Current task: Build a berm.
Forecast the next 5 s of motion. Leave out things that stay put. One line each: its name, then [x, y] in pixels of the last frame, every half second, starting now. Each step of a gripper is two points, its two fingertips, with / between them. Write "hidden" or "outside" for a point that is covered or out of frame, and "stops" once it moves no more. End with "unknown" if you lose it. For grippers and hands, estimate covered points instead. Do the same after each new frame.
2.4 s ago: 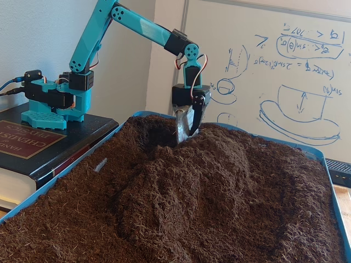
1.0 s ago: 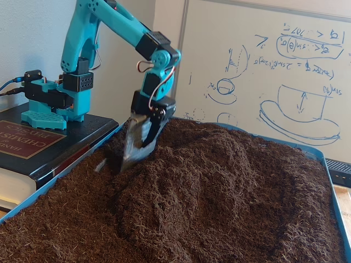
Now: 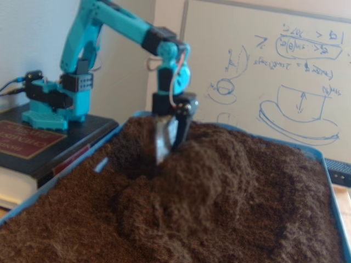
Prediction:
silver foil-covered scoop: [167, 140] [189, 108] [137, 131] [139, 144] [141, 156] [144, 166] [159, 147] [171, 120] [145, 116] [111, 147] [115, 173]
black robot gripper: [173, 150]/[167, 147] [196, 114]/[191, 113] [140, 136]/[135, 135] [142, 151]/[138, 148] [145, 165]/[140, 162] [149, 175]/[143, 172] [165, 154]/[159, 152] [176, 128]/[172, 126] [150, 124]/[146, 122] [115, 152]/[112, 150] [119, 178]/[115, 175]

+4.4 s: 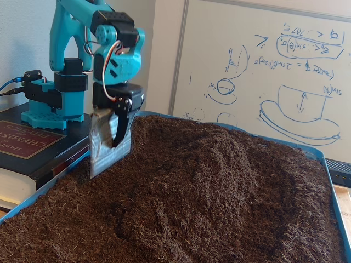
silver foil-covered scoop: [110, 141] [114, 170] [123, 184] [148, 175] [171, 153] [194, 123] [154, 107] [112, 108] [109, 116] [108, 123] [108, 125]
brown soil mound: [195, 192] [195, 192] [195, 192] [198, 193] [201, 193] stops
black robot gripper: [115, 147]/[111, 145] [117, 174]/[114, 172] [128, 191]/[123, 188] [153, 183]/[148, 180] [178, 162]/[173, 160] [203, 134]/[197, 131] [157, 115]/[154, 113] [117, 116]/[114, 114] [116, 123]/[112, 122] [115, 129]/[111, 127] [115, 131]/[112, 129]

